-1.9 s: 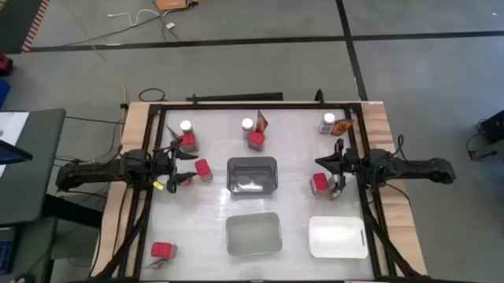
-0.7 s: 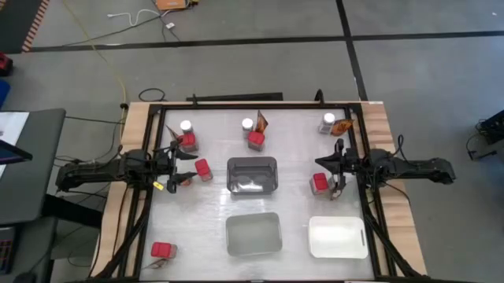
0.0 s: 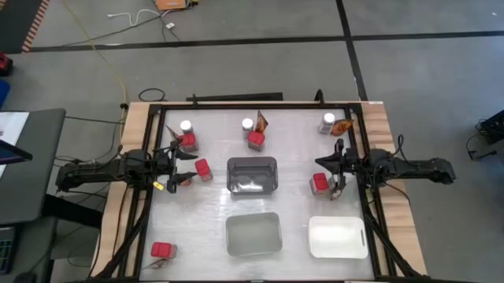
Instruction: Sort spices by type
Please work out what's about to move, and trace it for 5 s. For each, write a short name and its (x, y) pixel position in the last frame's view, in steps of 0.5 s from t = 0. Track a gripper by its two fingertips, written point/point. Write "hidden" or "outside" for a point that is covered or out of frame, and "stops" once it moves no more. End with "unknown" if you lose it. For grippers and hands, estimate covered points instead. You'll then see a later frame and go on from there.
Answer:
robot's right gripper: (315, 161)/(315, 160) (315, 161)/(315, 159) (323, 139)/(324, 138) (342, 116)/(343, 115) (356, 112)/(358, 111) (344, 115)/(355, 108) (343, 123)/(348, 113) (345, 124)/(347, 117) (345, 124)/(347, 118) (350, 123)/(350, 123) (353, 123)/(353, 123)

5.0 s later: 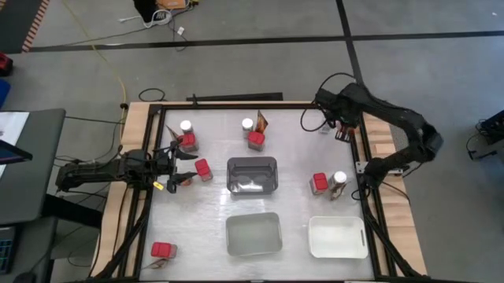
orange spice packet: (345, 131) (329, 131) (320, 167) (329, 205) (342, 219) hidden hidden hidden hidden hidden hidden
robot's right gripper: (353, 123)/(353, 123) (341, 134)/(341, 134) (333, 168)/(333, 168) (345, 203)/(345, 203) (359, 217)/(359, 217) (367, 224)/(367, 224) (358, 228)/(358, 228) (356, 226)/(356, 226) (357, 229)/(357, 226) (357, 229)/(357, 226) (357, 233)/(357, 222)

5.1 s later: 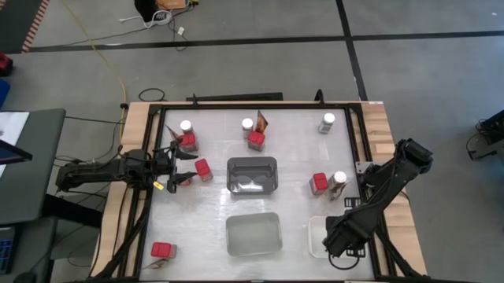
robot's right gripper: (357, 233)/(357, 222) (349, 228)/(349, 218) (334, 209)/(337, 202) (318, 197)/(325, 182) (310, 179)/(323, 166) (318, 167)/(332, 157) (315, 164)/(329, 156) (314, 173)/(327, 164) (311, 177)/(325, 168) (316, 183)/(330, 175) (315, 188)/(328, 179)

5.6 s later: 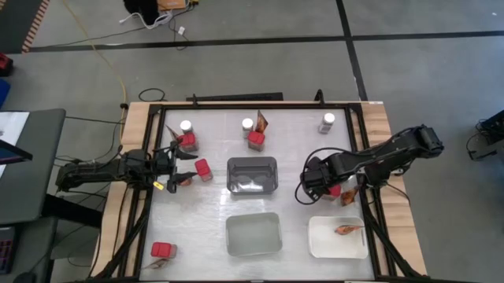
red-lidded spice jar: (332, 190) (332, 190) (332, 190) (332, 190) (332, 190) (324, 185) (302, 173) (275, 157) (261, 158) (264, 167) (264, 166)
robot's right gripper: (318, 187)/(329, 176) (324, 193)/(329, 178) (323, 194)/(328, 178) (322, 196)/(327, 177) (332, 197)/(335, 179) (331, 195)/(333, 184) (307, 180)/(310, 169) (280, 154)/(283, 143) (266, 164)/(266, 153) (265, 168)/(265, 157) (266, 173)/(266, 159)

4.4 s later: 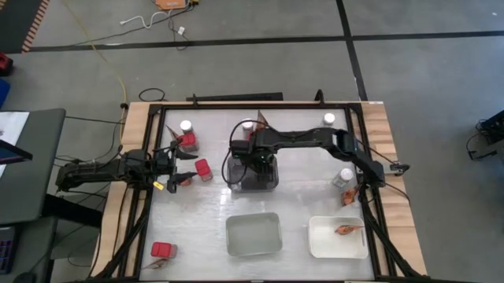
robot's left gripper: (199, 159)/(199, 174) (199, 159)/(199, 174) (199, 159)/(199, 174) (199, 159)/(199, 174) (199, 159)/(199, 174) (199, 159)/(199, 174) (199, 159)/(199, 174) (199, 159)/(199, 174) (199, 159)/(199, 173) (199, 159)/(199, 173) (196, 150)/(197, 163)
robot's right gripper: (267, 169)/(267, 158) (266, 172)/(266, 158) (268, 171)/(268, 158) (268, 170)/(268, 157) (268, 171)/(268, 155) (262, 168)/(264, 150) (277, 167)/(284, 147) (305, 169)/(317, 155) (302, 166)/(315, 154) stops

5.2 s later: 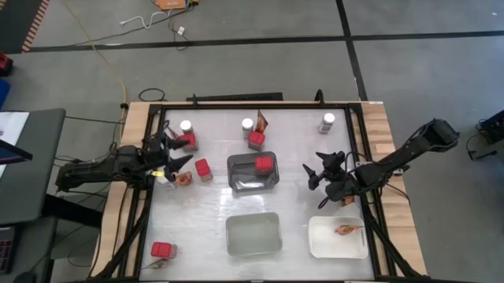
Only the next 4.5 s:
robot's left gripper: (190, 141)/(193, 154) (189, 128)/(196, 139) (194, 128)/(202, 139) (194, 128)/(201, 138) (191, 128)/(199, 140) (184, 127)/(191, 138) (179, 129)/(187, 140) (183, 133)/(189, 143) stops
robot's right gripper: (303, 164)/(316, 153) (302, 169)/(313, 156) (296, 169)/(305, 155) (292, 165)/(297, 150) stops

